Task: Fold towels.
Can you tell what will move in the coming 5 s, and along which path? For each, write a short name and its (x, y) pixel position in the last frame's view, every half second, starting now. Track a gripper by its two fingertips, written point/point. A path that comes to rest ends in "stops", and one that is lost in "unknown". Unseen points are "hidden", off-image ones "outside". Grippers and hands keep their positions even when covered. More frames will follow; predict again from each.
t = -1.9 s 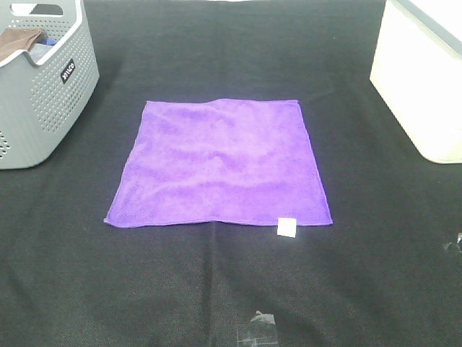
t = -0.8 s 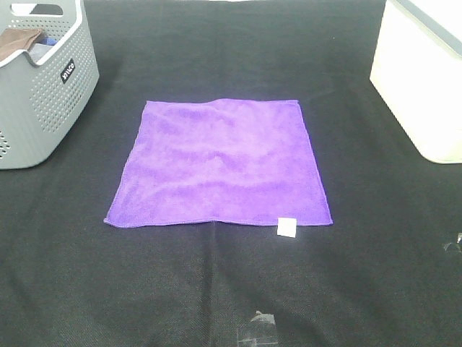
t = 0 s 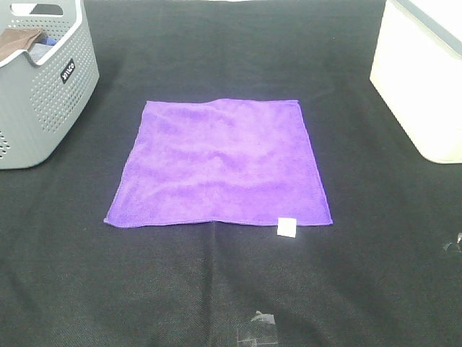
left gripper: outside outside outside outside outside outside (47, 184)/(112, 176) (69, 191)/(128, 182) (77, 199)/(134, 191) (81, 203)/(136, 194) (84, 202)/(138, 191)
right gripper: outside outside outside outside outside (396, 115)/(442, 95) (380, 117)/(422, 132) (352, 150)/(395, 166) (335, 175)/(378, 190) (327, 187)/(369, 201) (325, 189)/(367, 200)

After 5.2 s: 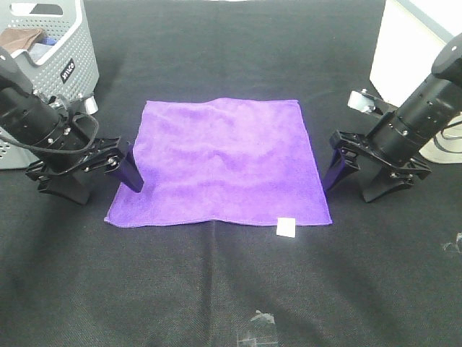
purple towel: (220, 165) (220, 165) (221, 164) (221, 163) (221, 163) (220, 160) (213, 139) (213, 122) (217, 115) (217, 113) (219, 111)
left gripper: (86, 202)/(139, 190) (102, 202)/(153, 194) (123, 202)/(175, 199) (131, 201)/(168, 199) (136, 199)/(157, 198) (140, 195)/(146, 195) (131, 157)/(137, 156) (132, 122)/(138, 120) (142, 98)/(147, 97) (148, 95)/(152, 93) (150, 98)/(154, 97)
right gripper: (325, 189)/(366, 200) (303, 191)/(343, 198) (278, 195)/(319, 197) (282, 197)/(312, 197) (290, 199)/(308, 198) (297, 196)/(302, 194) (286, 131)/(291, 131) (274, 89)/(279, 90) (277, 90)/(282, 90) (280, 91)/(284, 91) (288, 90)/(292, 90)

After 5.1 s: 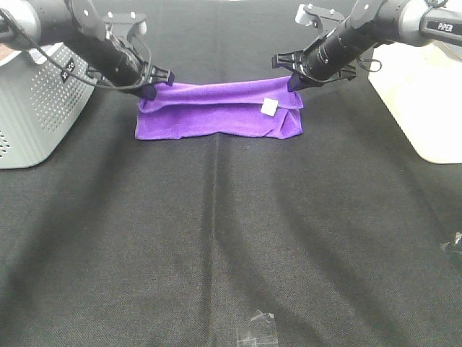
purple towel: (219, 111) (220, 113) (219, 116) (219, 116) (220, 116) (222, 116) (219, 115) (209, 113) (227, 116) (240, 118) (242, 117)
left gripper: (150, 99)/(154, 98) (143, 107)/(159, 107) (127, 106)/(165, 109) (113, 115)/(153, 108) (128, 130)/(163, 120) (147, 128)/(185, 121) (146, 121)/(169, 118) (136, 109)/(143, 106) (183, 102)/(188, 100) (222, 101)/(227, 99) (252, 99)/(258, 97)
right gripper: (289, 90)/(293, 90) (285, 95)/(297, 96) (280, 102)/(309, 103) (283, 85)/(313, 88) (284, 92)/(314, 95) (282, 94)/(311, 97) (283, 94)/(312, 97) (285, 89)/(315, 93) (289, 63)/(319, 67) (290, 43)/(321, 48) (288, 38)/(319, 44)

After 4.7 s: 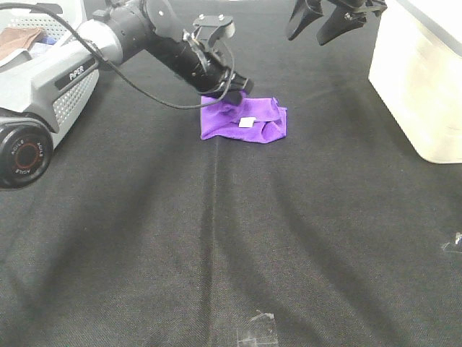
left gripper: (235, 103)/(240, 101) (267, 95)/(274, 93) (231, 79)/(246, 78) (129, 43)/(169, 51) outside outside outside outside outside outside outside

